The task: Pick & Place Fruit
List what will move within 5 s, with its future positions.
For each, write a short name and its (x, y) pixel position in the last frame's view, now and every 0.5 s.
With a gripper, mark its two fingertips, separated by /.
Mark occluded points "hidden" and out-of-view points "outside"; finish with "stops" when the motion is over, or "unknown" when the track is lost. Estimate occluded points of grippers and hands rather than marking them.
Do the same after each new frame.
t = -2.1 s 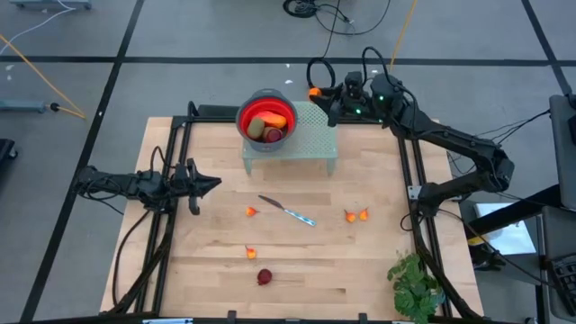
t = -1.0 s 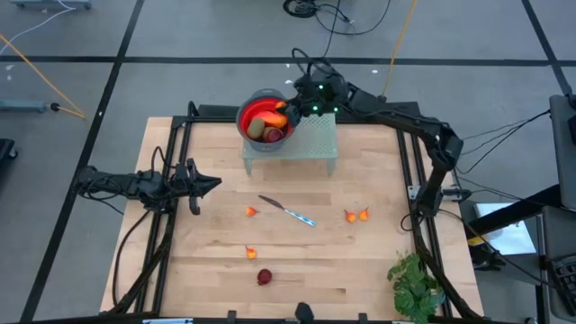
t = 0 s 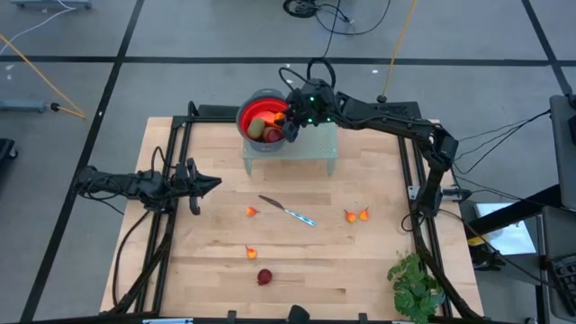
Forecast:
robot's right gripper: (275, 121)/(279, 115) (274, 122)/(280, 114) (273, 123)/(276, 117) (286, 141)/(286, 141) (300, 167)/(300, 167) (323, 186)/(323, 186) (351, 199)/(351, 199) (374, 213)/(374, 213) (376, 213)/(376, 213) (373, 212)/(378, 212) (368, 208)/(381, 210)

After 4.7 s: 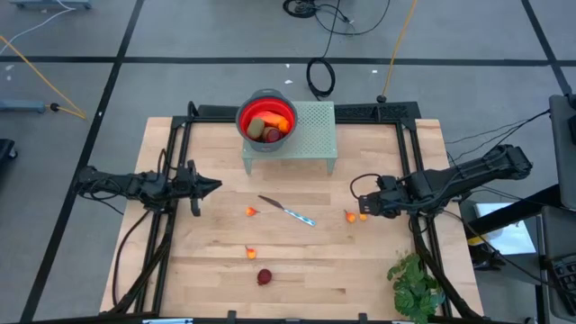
orange habanero pepper: (364, 215) (364, 215) (364, 215) (364, 215) (364, 216) (364, 216) (364, 215) (361, 212) (358, 204) (352, 193) (348, 188)
robot's right gripper: (371, 211)/(379, 211) (367, 206)/(380, 209) (365, 204)/(378, 208) (362, 208)/(376, 213) (357, 212)/(369, 217) (359, 212)/(369, 217) (361, 214)/(367, 217) (357, 212)/(363, 214) (355, 205)/(360, 207) (347, 192)/(350, 191) (343, 192)/(345, 186)

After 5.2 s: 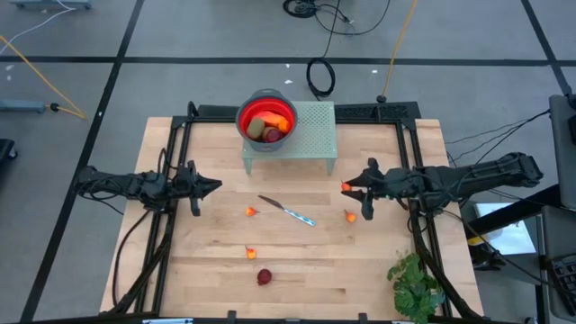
orange habanero pepper: (347, 187) (342, 182) (344, 173) (350, 175) (358, 182) (355, 180) (349, 176) (337, 167) (333, 143) (333, 120) (313, 109)
robot's right gripper: (342, 191)/(343, 185) (337, 186)/(337, 178) (338, 175)/(340, 167) (340, 173)/(342, 164) (353, 181)/(351, 172) (390, 207)/(383, 198) (383, 203)/(376, 194) (333, 171)/(333, 164) (325, 145)/(329, 139) (331, 118)/(336, 113) (307, 110)/(312, 105)

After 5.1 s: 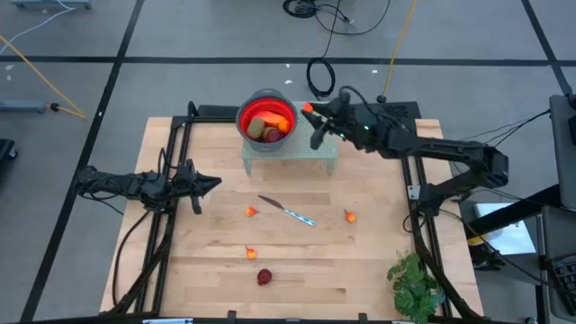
orange habanero pepper: (308, 108) (289, 112) (282, 122) (281, 125) (280, 129) stops
robot's right gripper: (302, 110)/(307, 104) (284, 113)/(287, 108) (276, 124)/(279, 119) (275, 125)/(278, 120) (274, 123)/(277, 117) (274, 123)/(278, 116) (277, 131)/(277, 130) (286, 146)/(286, 146) (314, 163)/(314, 163) (340, 173)/(340, 173) (361, 176)/(361, 176)

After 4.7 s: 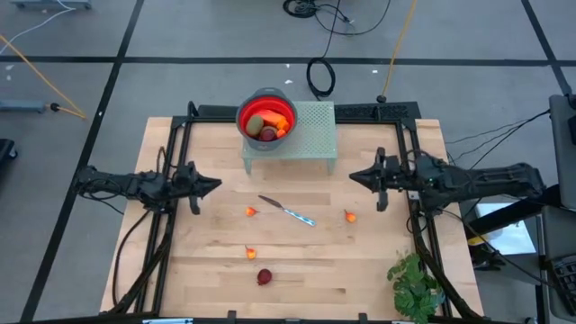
robot's left gripper: (222, 181)/(222, 182) (227, 177)/(227, 178) (243, 194)/(243, 194) (257, 215)/(257, 215) (265, 228)/(265, 228) (256, 222)/(256, 222) (253, 217)/(253, 217) (252, 208)/(254, 216) (251, 206)/(252, 221) (251, 202)/(253, 217) (250, 205)/(251, 216)
robot's right gripper: (349, 175)/(349, 175) (368, 175)/(368, 175) (377, 174)/(377, 174) (381, 177)/(381, 177) (371, 181)/(371, 181) (361, 186)/(361, 186) stops

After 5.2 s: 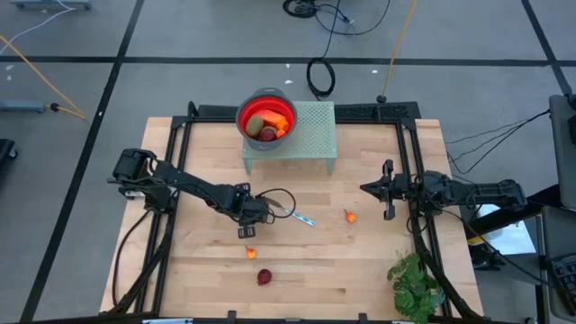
orange habanero pepper: hidden hidden (257, 198) (261, 197) (269, 206) (246, 229) (243, 230) (239, 181) (258, 184) (263, 161) (263, 135)
robot's left gripper: (250, 209)/(250, 216) (251, 211)/(253, 217) (262, 197)/(264, 203) (264, 191)/(266, 199) (281, 200)/(279, 210) (253, 225)/(246, 238) (250, 226)/(243, 239) (244, 174)/(238, 187) (263, 176)/(259, 188) (270, 156)/(275, 163) (263, 121)/(269, 128)

